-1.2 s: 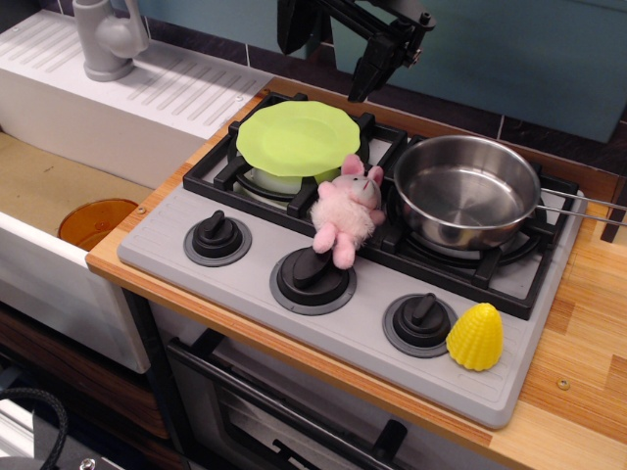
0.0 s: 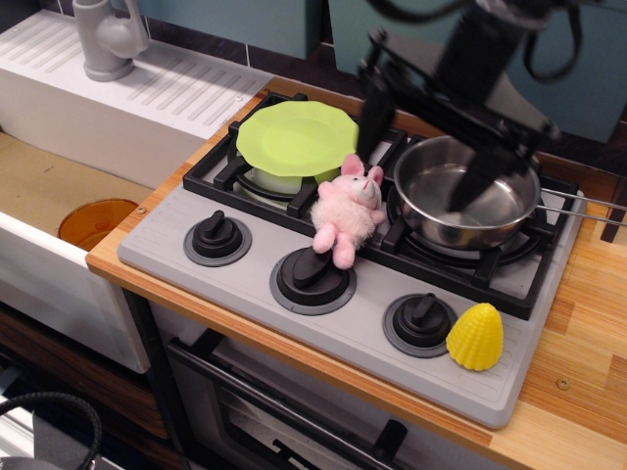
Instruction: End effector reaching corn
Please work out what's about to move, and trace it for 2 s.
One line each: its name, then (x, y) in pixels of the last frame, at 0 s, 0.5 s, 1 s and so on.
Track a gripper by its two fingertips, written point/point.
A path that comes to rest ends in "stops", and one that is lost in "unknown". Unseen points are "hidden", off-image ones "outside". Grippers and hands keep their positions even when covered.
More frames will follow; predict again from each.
black gripper: (362, 160)/(454, 211) (416, 220)/(506, 274) (446, 285)/(538, 337) (436, 329)/(526, 379) (428, 324)/(514, 373)

